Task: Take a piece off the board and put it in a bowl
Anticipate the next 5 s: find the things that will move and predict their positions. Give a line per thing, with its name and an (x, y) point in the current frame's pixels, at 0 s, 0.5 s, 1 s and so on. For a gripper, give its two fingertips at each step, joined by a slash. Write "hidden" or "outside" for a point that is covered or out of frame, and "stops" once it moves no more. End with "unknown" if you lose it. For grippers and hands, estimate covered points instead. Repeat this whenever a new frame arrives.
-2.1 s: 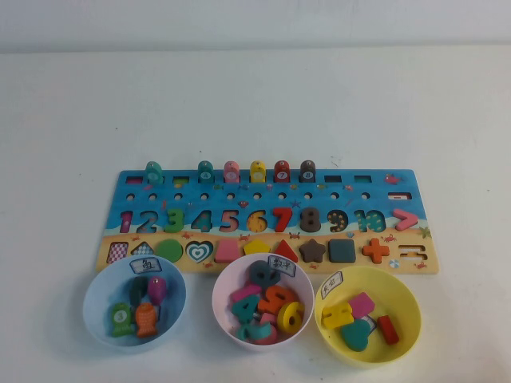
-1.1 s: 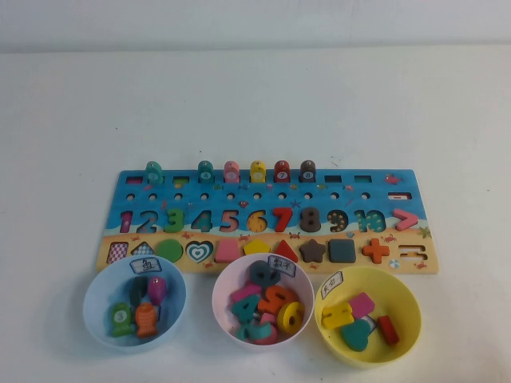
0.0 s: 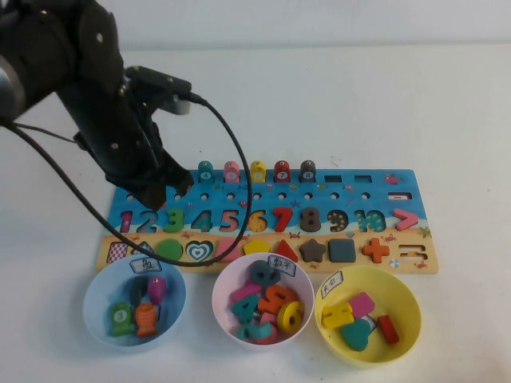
robot's left gripper: (137, 225)/(137, 225) (124, 179)/(124, 179) (128, 162)/(155, 165) (118, 175)/(144, 177) (126, 193)/(144, 194) (128, 193)/(142, 194) (128, 193)/(142, 194) (127, 190)/(140, 191) (127, 190)/(140, 191) (130, 190)/(143, 191) (131, 190)/(144, 191)

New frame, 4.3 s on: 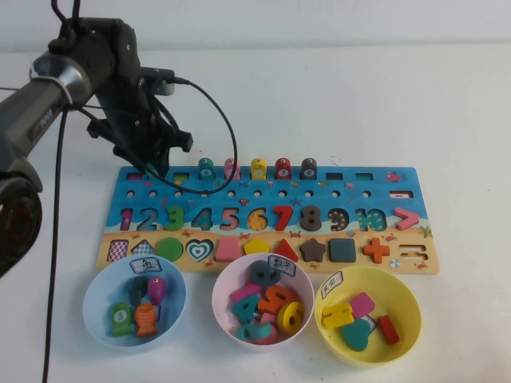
robot's right gripper: outside outside outside outside outside outside (467, 238)/(467, 238) (378, 204)/(378, 204) (371, 221)/(371, 221) (370, 224)/(370, 224) (369, 225)/(369, 225)

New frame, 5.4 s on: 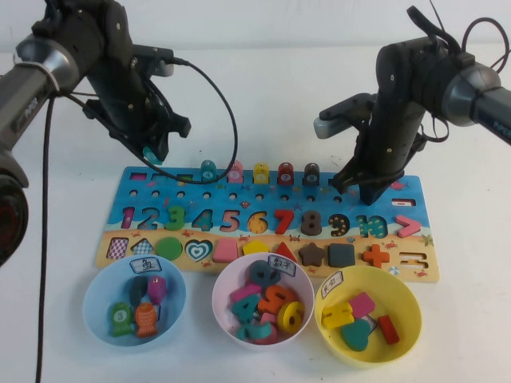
light teal fish piece: (152, 153) (144, 119) (123, 176) (109, 229) (123, 267) (136, 305) (145, 328) stops
robot's left gripper: (127, 173)/(140, 175) (117, 139)/(131, 141) (88, 120)/(104, 124) (76, 259)/(93, 264) (98, 306)/(113, 311) (99, 298)/(140, 309) (81, 231)/(85, 232) (23, 302)/(23, 302) outside stops
robot's right gripper: (368, 225)/(368, 225) (367, 225)/(367, 225) (367, 225)/(367, 225) (358, 225)/(358, 225) (358, 226)/(358, 226) (352, 225)/(352, 225) (355, 179)/(355, 179) (343, 135)/(343, 135) (407, 153)/(407, 153) (509, 276)/(509, 276) outside

